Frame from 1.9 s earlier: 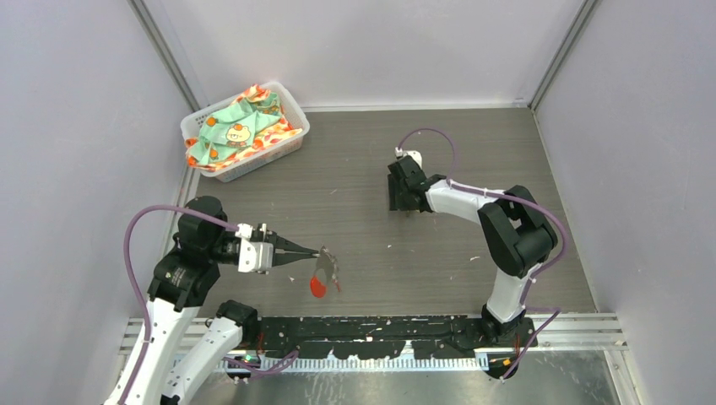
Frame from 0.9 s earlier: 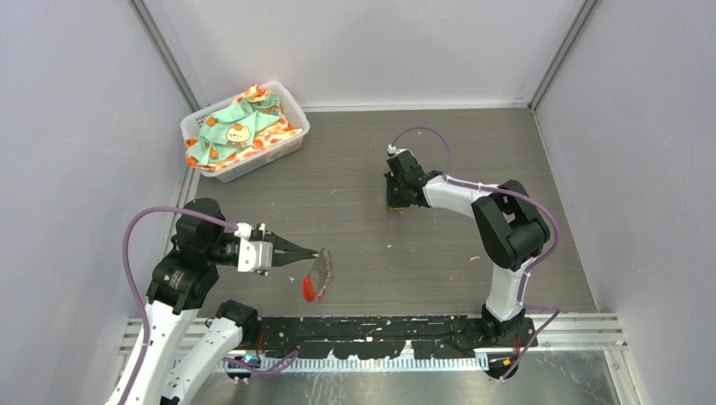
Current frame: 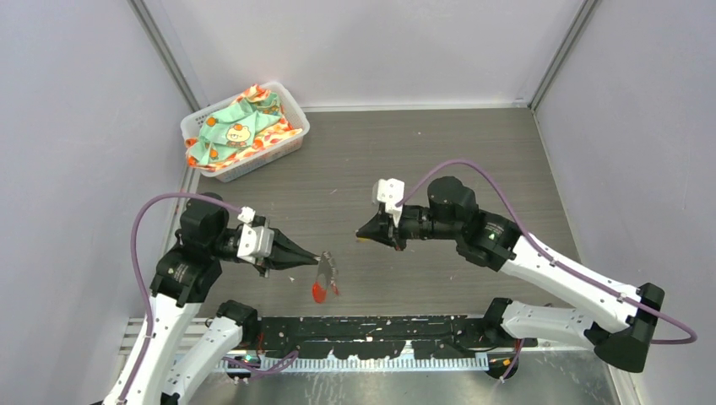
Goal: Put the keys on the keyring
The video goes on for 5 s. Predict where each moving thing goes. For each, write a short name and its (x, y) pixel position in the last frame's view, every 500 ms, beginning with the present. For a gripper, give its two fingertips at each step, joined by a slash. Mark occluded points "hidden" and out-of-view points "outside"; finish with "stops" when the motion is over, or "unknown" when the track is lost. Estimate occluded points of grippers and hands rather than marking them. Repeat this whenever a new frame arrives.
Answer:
key with yellow tag: (361, 238) (354, 253) hidden hidden hidden hidden hidden hidden hidden hidden hidden
robot's left gripper: (319, 258)/(319, 259) (317, 264)/(317, 265) (319, 262)/(319, 263) (328, 269)/(328, 270) stops
robot's right gripper: (358, 232)/(358, 232) (348, 245)/(348, 245) (343, 260)/(343, 260) (340, 258)/(340, 258) (343, 267)/(343, 267) stops

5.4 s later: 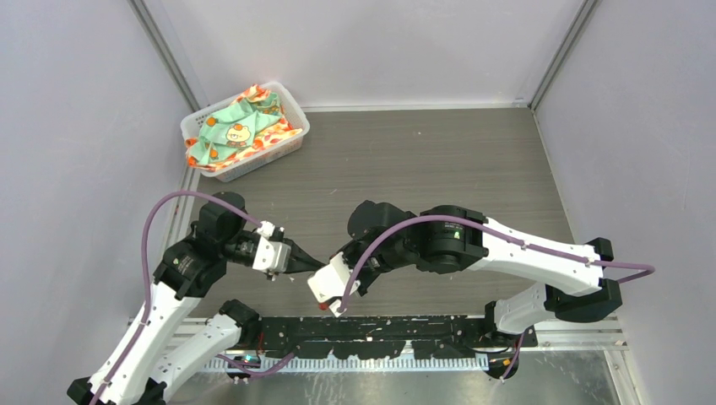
robot's left gripper: (327, 267)/(326, 268) (328, 264)/(328, 265) (330, 260)/(329, 261) (330, 259)/(329, 260) (330, 257)/(330, 258) (330, 260)/(330, 261) (327, 266)/(327, 266) (328, 274)/(327, 275) (335, 279)/(335, 280) stops
robot's right gripper: (338, 262)/(338, 262) (336, 260)/(336, 260) (336, 261)/(336, 261) (338, 259)/(338, 259) (338, 261)/(338, 261) (334, 260)/(334, 260) (339, 262)/(339, 262) (347, 264)/(347, 264) (352, 272)/(352, 272) (352, 277)/(352, 277) (347, 279)/(347, 279)

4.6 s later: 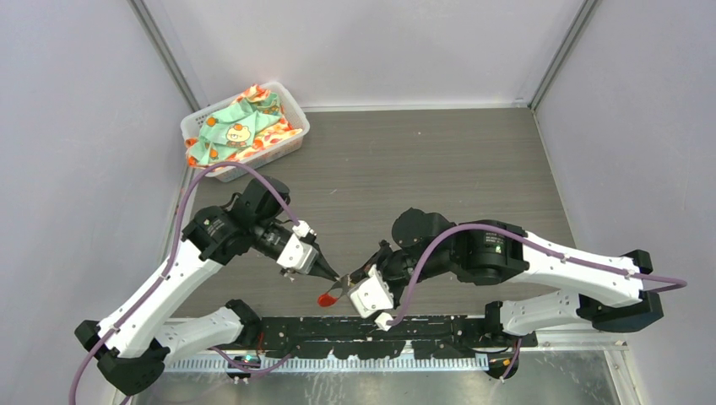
key with yellow tag: (348, 280) (346, 279) (345, 277) (345, 277) (351, 270) (343, 266) (340, 262) (340, 261) hidden (343, 265) (349, 265)
robot's right gripper: (350, 278)/(350, 278) (347, 279)/(347, 279) (346, 279)/(346, 279) (345, 278)/(345, 278) (341, 277)/(341, 277) (339, 273)/(339, 273) (337, 271)/(337, 271) (337, 270)/(337, 270) (338, 265)/(338, 265) (342, 262)/(342, 262) (353, 261)/(353, 261)

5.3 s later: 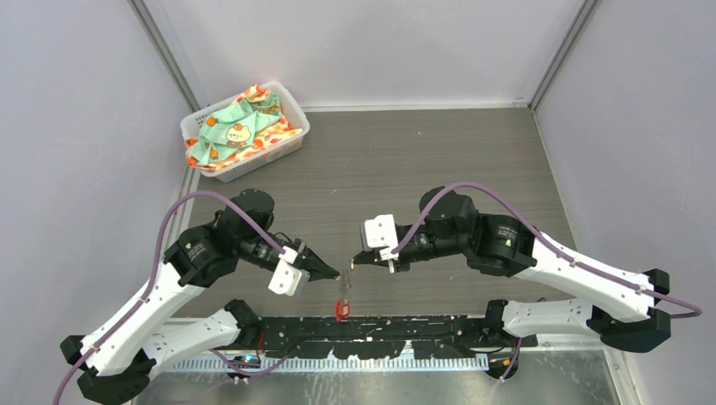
key with yellow tag: (352, 265) (356, 270) (356, 278) (356, 280) stops
robot's right gripper: (354, 259)/(354, 259) (357, 266)/(357, 266) (354, 270)/(354, 270) (354, 274)/(354, 274) (350, 272)/(350, 272) (351, 272)/(351, 272) (355, 275)/(355, 275) (354, 275)/(354, 275) (352, 275)/(352, 275) stops

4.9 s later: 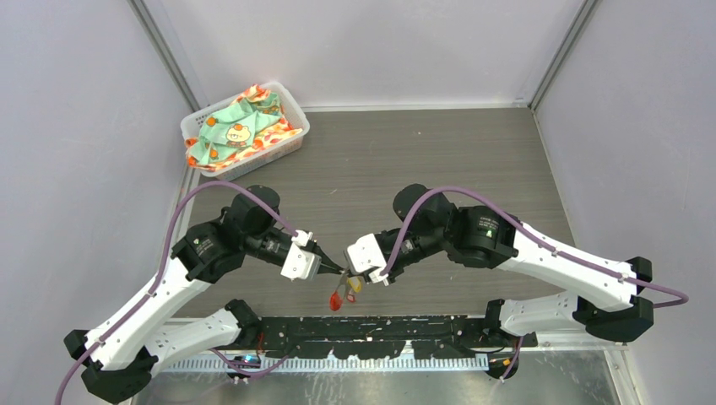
metal keyring holder with red handle: (341, 289) (338, 288) (339, 289) (343, 288) (347, 291) (350, 296) (353, 300) (357, 295) (360, 290) stops
key with yellow tag: (355, 284) (352, 283) (349, 279) (347, 275) (352, 274) (358, 273) (363, 272) stops
robot's left gripper: (342, 272)/(342, 272) (340, 271)/(340, 272) (338, 273)/(337, 274) (339, 277)/(338, 278) (339, 278)/(339, 279) (351, 282)/(351, 283) (356, 280)/(355, 281) (358, 277)/(357, 277) stops
robot's right gripper: (348, 271)/(348, 271) (346, 271)/(346, 271) (344, 265)/(344, 265) (346, 263)/(346, 263) (348, 261)/(348, 261) (363, 267)/(363, 267) (364, 270)/(364, 270) (371, 266)/(371, 266) stops

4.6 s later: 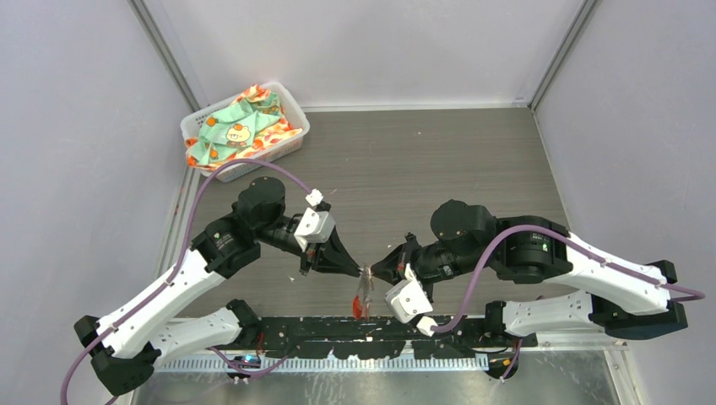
metal keyring holder with red handle: (362, 293) (360, 290) (357, 293) (356, 297) (354, 299) (355, 294) (359, 288) (356, 282) (356, 279) (355, 277) (356, 271)
key with yellow tag: (369, 272) (367, 273) (364, 276) (360, 263) (357, 261) (356, 260) hidden hidden hidden hidden hidden
robot's left gripper: (361, 272)/(360, 273) (360, 273)/(360, 274) (358, 276)/(357, 277) (357, 278)/(357, 278) (355, 277)/(355, 278) (355, 274)/(354, 275) (356, 270)/(356, 271) (358, 263)/(358, 264) (357, 256)/(357, 257) (356, 252)/(355, 253) (351, 241)/(351, 242)
robot's right gripper: (371, 270)/(371, 270) (369, 271)/(369, 271) (365, 272)/(365, 272) (360, 270)/(360, 270) (353, 269)/(353, 268) (353, 263)/(352, 261) (352, 257)/(351, 251) (353, 253)/(351, 243) (352, 247)/(349, 231) (339, 237)/(337, 220) (329, 226)/(329, 206)

